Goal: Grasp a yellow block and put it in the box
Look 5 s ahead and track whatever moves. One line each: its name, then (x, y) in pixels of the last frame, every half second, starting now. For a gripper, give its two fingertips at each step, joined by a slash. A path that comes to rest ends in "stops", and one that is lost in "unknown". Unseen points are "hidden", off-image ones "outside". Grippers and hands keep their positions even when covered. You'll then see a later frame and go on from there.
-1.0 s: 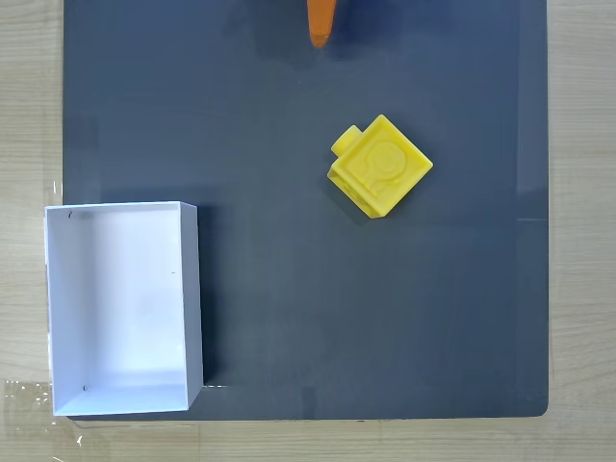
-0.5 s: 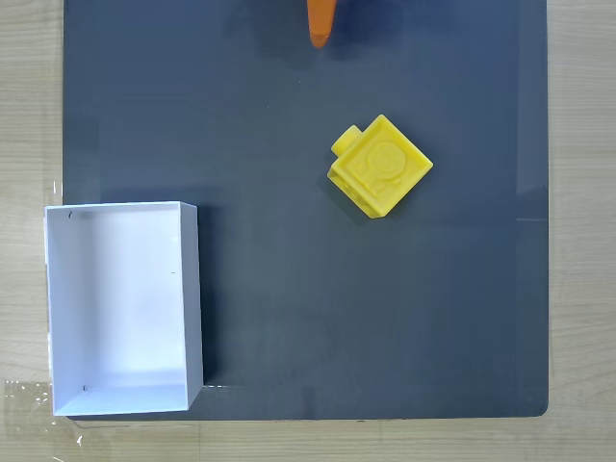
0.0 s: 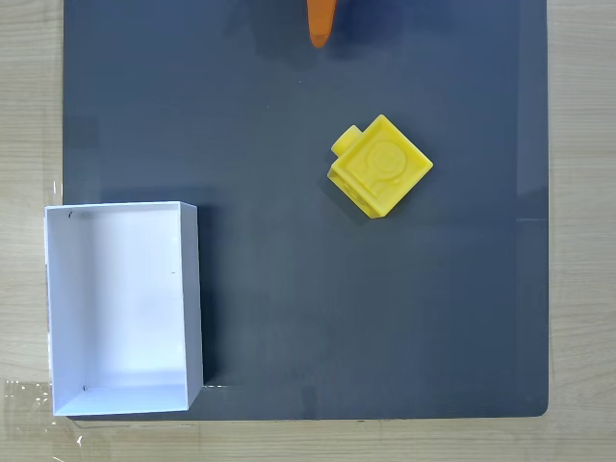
gripper: (319, 42)/(319, 42) (319, 42)/(319, 42) (319, 42)/(319, 42) (319, 42)/(319, 42) (317, 42)/(317, 42) (320, 59)/(320, 59) (330, 91)/(330, 91) (318, 142)/(350, 181) (353, 125)/(413, 185) (364, 146)/(421, 198) (360, 150)/(391, 179)

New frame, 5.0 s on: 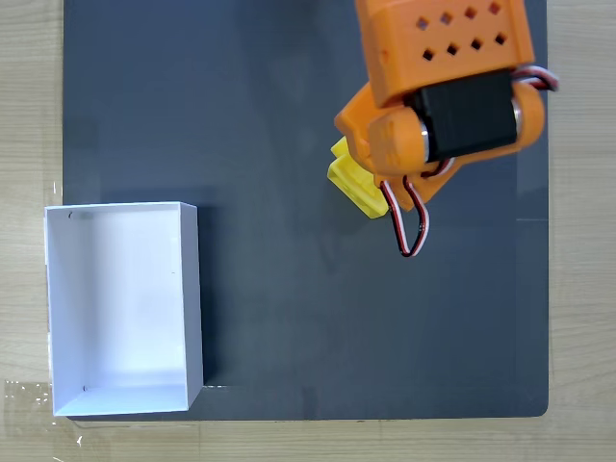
yellow block: (380, 167) (387, 224) (208, 278) (99, 308) (119, 325) (130, 337) stops
gripper: (360, 150)/(391, 179) (383, 186)/(422, 218) (207, 203)/(240, 255) (68, 292)/(69, 345) (105, 300)/(108, 345) (131, 299)/(143, 390) (83, 283)/(79, 406) (241, 135)/(242, 137) (321, 39)/(322, 40) (304, 55)/(305, 55) (304, 54)/(305, 55)

